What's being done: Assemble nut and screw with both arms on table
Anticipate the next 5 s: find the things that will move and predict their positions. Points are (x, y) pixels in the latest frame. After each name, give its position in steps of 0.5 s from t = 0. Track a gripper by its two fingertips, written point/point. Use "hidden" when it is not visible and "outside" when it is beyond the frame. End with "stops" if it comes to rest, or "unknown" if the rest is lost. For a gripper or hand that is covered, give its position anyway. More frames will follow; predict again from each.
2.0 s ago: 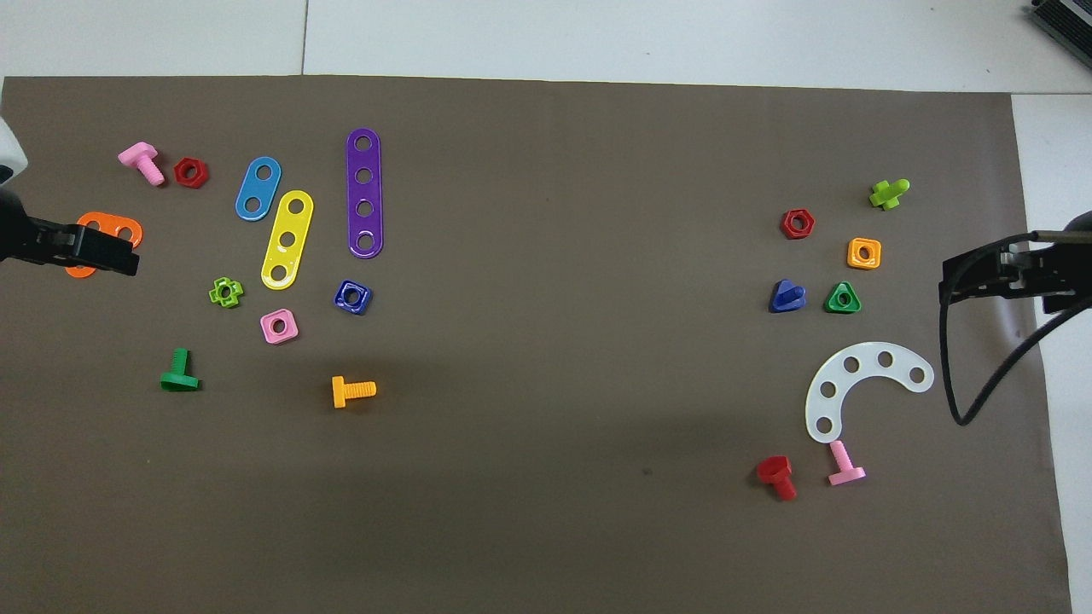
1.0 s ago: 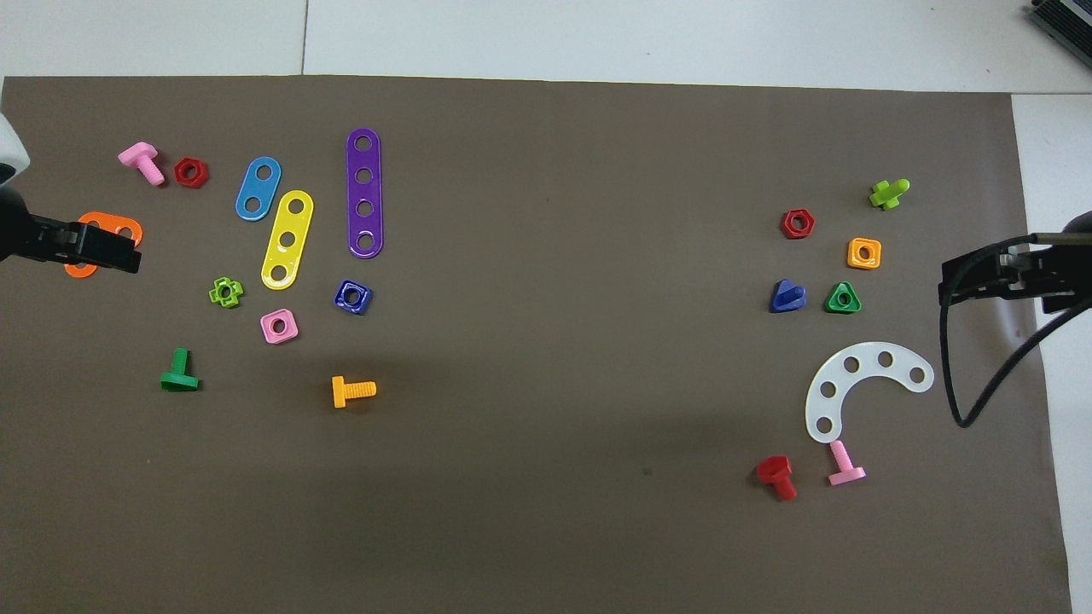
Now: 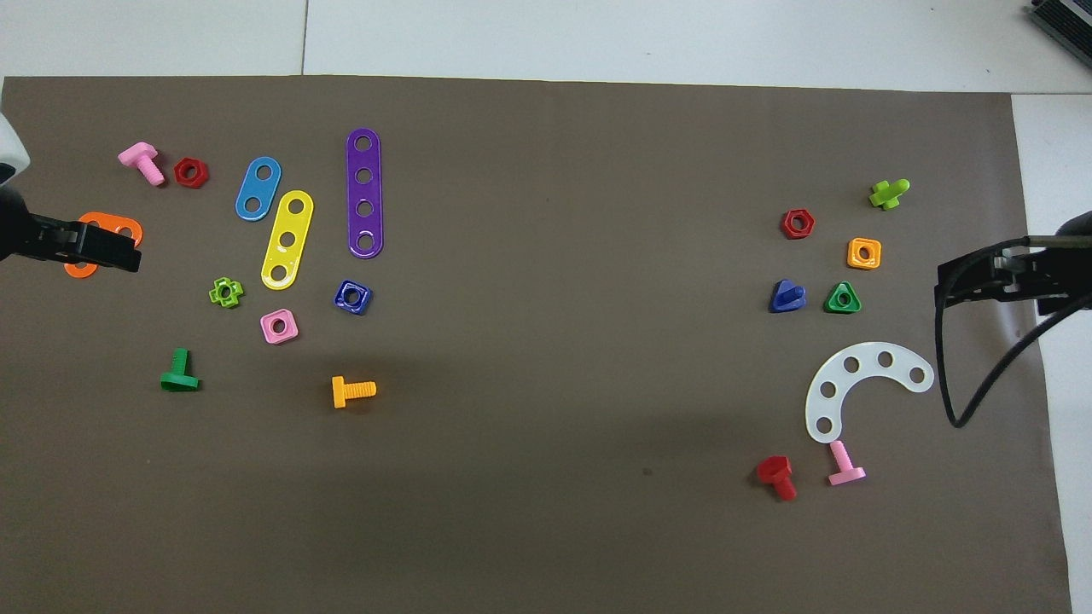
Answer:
blue triangular-head screw: (787, 297) (787, 297) (787, 297) (787, 297) (787, 297) (787, 297) (787, 297) (744, 280) (681, 254) hidden hidden
robot's left gripper: (128, 259)/(41, 249) (129, 259)/(42, 249) (129, 259)/(42, 249) (127, 254)/(40, 244) (153, 258)/(67, 245) (248, 252)/(175, 238) (306, 247)/(243, 240) (346, 261)/(293, 256) (359, 276)/(309, 268) (361, 283)/(316, 261) (364, 294)/(323, 268)
robot's right gripper: (1042, 302)/(944, 296) (1016, 283)/(923, 278) (897, 265)/(826, 271) (846, 262)/(786, 277) (822, 272)/(779, 286) (807, 285)/(781, 295) (799, 289)/(788, 293) (790, 265)/(778, 268) (636, 255)/(623, 254) (541, 281)/(529, 279) (533, 279)/(521, 277)

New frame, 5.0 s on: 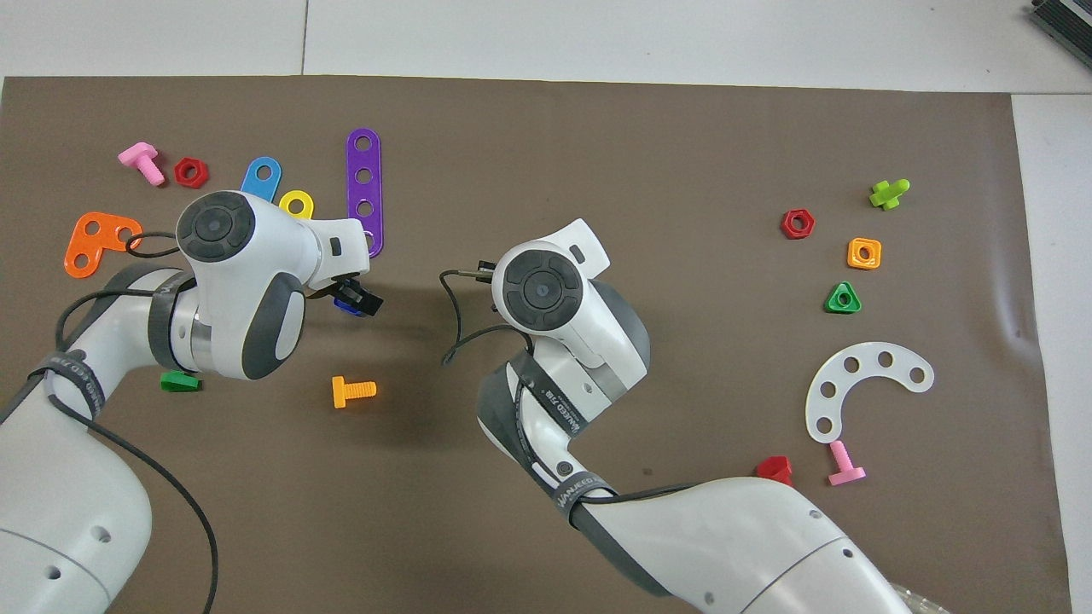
blue square nut: (352, 297) (352, 297) (352, 297) (352, 297) (352, 297) (352, 297) (354, 296) (359, 279) (408, 263) (474, 269) (523, 272)
robot's left gripper: (364, 294)/(322, 268) (364, 296)/(325, 270) (358, 284)/(317, 257) (359, 288)/(318, 261) (366, 304)/(327, 277) (367, 307)/(329, 282) (360, 302)/(336, 286) (368, 279)/(342, 267) (439, 262)/(410, 259) (510, 267)/(479, 267) (538, 273)/(508, 274)
robot's right gripper: (533, 279)/(521, 277) (573, 262)/(517, 248) (719, 216)/(648, 194) (908, 228)/(824, 212) (1046, 265)/(955, 257) (1064, 288)/(968, 284) (1064, 295)/(967, 292) (1060, 305)/(963, 304) stops

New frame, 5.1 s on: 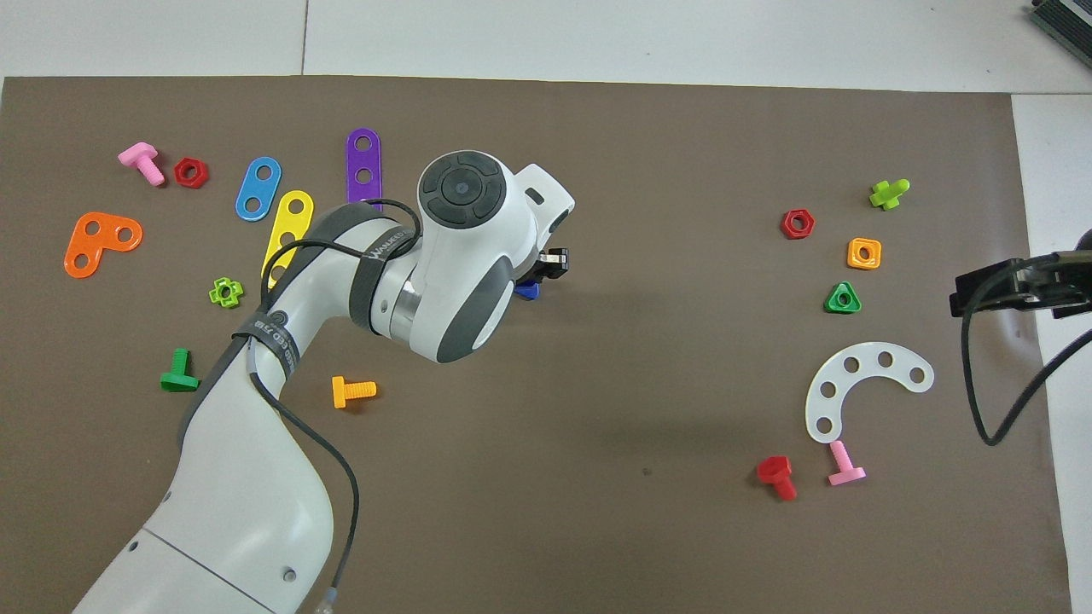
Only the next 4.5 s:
robot's left gripper: (539, 274)/(508, 274) (539, 276)/(508, 276) (543, 283)/(514, 283) (545, 283)/(507, 283) (537, 263)/(477, 265) (366, 194)/(302, 191) (227, 248)/(163, 236) (184, 310)/(111, 296) (167, 321)/(82, 318) (154, 320)/(65, 317)

